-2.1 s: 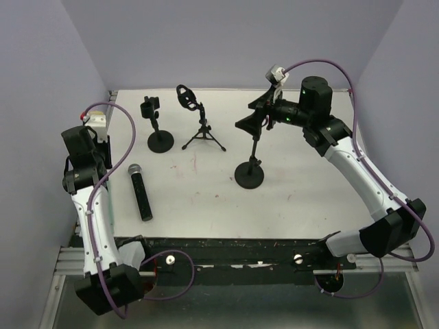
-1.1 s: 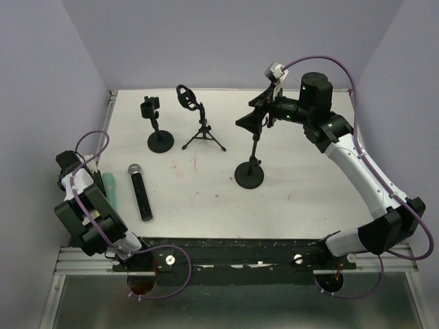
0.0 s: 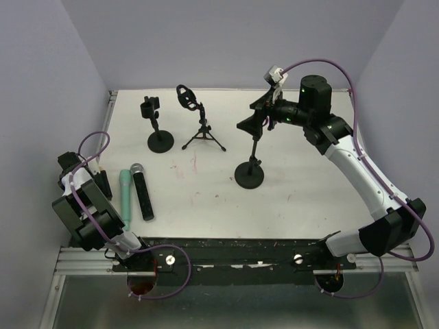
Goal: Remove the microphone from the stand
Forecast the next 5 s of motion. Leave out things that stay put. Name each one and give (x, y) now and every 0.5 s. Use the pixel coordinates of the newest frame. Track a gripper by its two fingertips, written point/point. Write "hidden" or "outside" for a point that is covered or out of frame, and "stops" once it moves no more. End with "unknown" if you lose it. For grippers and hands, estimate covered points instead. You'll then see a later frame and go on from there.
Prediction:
robot's left gripper: (98, 202)/(110, 198) (88, 165)/(106, 165) (170, 111)/(183, 127) (228, 125)/(236, 140) (247, 127)/(254, 143) (254, 125)/(262, 140) (257, 131)/(261, 136) (249, 134)/(253, 139) (253, 130)/(256, 136) (252, 130)/(255, 135) (247, 128)/(251, 133)
robot's right gripper: (237, 125)/(249, 107) (241, 105)/(257, 88) (290, 119)/(305, 121) (276, 156)/(281, 157) (259, 164)/(262, 163) (255, 164)/(257, 163) (254, 162)/(254, 162) (253, 152)/(253, 152) (255, 156)/(256, 149) (260, 171)/(269, 149) (280, 154)/(299, 131)

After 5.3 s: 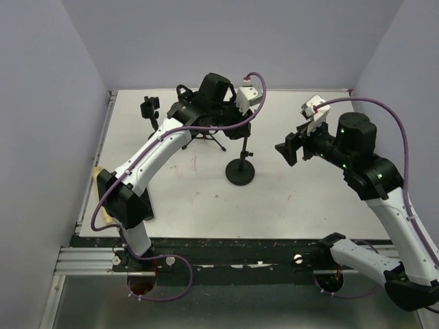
robot's left gripper: (247, 129)/(250, 134) (248, 128)/(251, 133) (249, 129)/(252, 134) (254, 132)/(256, 137) (254, 133)/(256, 139) (254, 133)/(257, 138) (254, 132)/(256, 137) (249, 136)/(252, 141) stops
robot's right gripper: (275, 145)/(295, 129) (253, 153)/(264, 150) (258, 155)/(263, 157) (254, 156)/(256, 157) (255, 157)/(256, 157) (252, 163)/(252, 161) (267, 165)/(268, 153) (264, 163)/(268, 160) (257, 156)/(259, 159) (254, 154)/(254, 156) (253, 155)/(253, 155)

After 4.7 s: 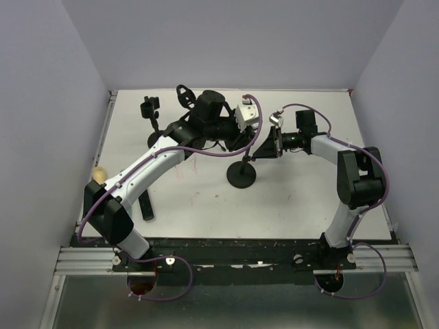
robot's right gripper: (253, 155)/(254, 156) (253, 154)/(253, 154) (252, 159)/(253, 157) (251, 157)/(253, 155) (252, 160)/(254, 158) (251, 160)/(251, 160) (249, 156)/(249, 156) (256, 163)/(256, 155) (259, 159)/(265, 149) (264, 143)/(272, 138) (251, 159)/(259, 155)

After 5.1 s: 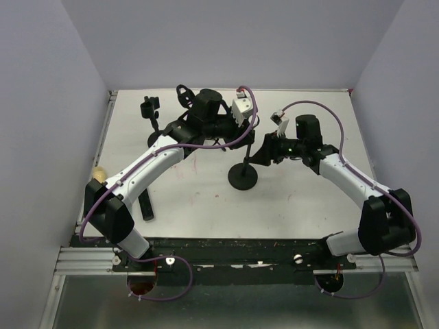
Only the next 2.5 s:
robot's right gripper: (250, 160)/(257, 156) (252, 157)/(258, 156) (254, 161)/(257, 161) (256, 160)/(256, 160) (263, 151)/(263, 151) (267, 155)/(268, 153)

